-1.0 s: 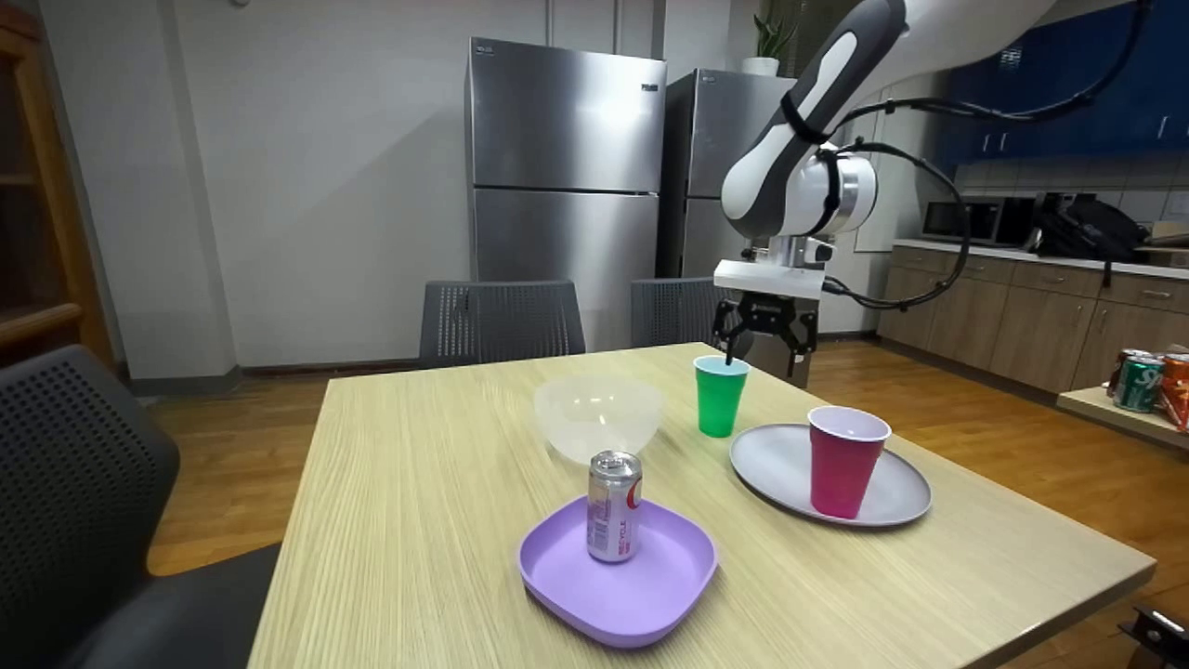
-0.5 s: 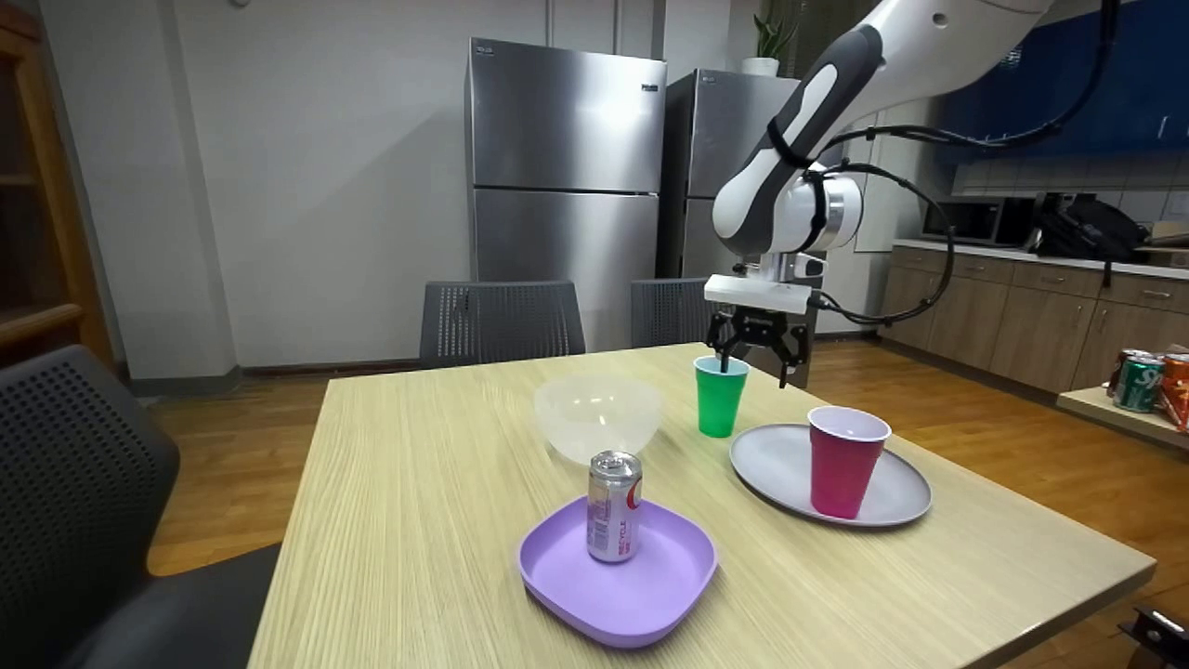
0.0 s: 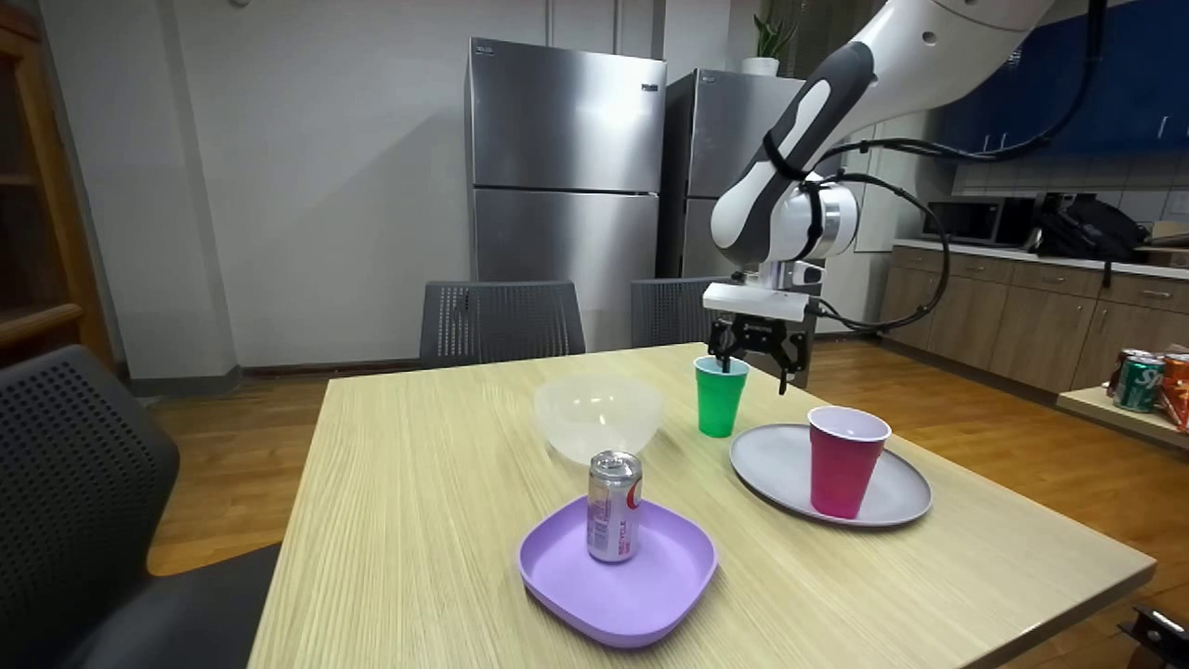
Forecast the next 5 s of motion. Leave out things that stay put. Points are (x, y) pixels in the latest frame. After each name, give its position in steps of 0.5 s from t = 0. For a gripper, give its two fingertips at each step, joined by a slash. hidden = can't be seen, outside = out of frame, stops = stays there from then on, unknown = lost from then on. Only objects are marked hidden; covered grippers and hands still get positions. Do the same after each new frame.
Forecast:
green plastic cup: (719, 396) (721, 397) (722, 397) (720, 395) (719, 375) (734, 366) (760, 370) (787, 396) (803, 411) (813, 417) (816, 418)
gripper: (781, 393)/(727, 383) (764, 395)/(740, 391) (749, 391)/(747, 390) (747, 389)/(745, 389) (744, 372)/(741, 372) (754, 351)/(751, 350) (789, 364)/(786, 363) (819, 388)/(816, 388) (833, 402)/(830, 401) (853, 404)/(819, 400) (870, 382)/(808, 375)

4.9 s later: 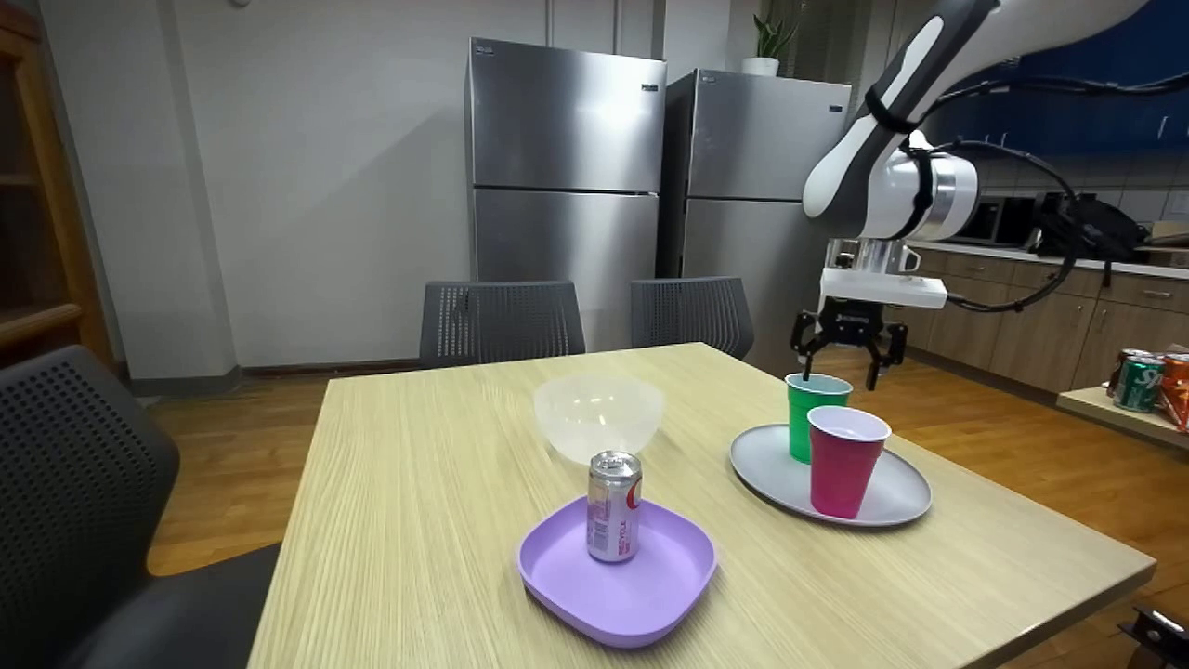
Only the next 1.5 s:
gripper: (867, 390)/(809, 383) (875, 356)/(813, 350) (883, 324)/(820, 320) (887, 303)/(823, 298)

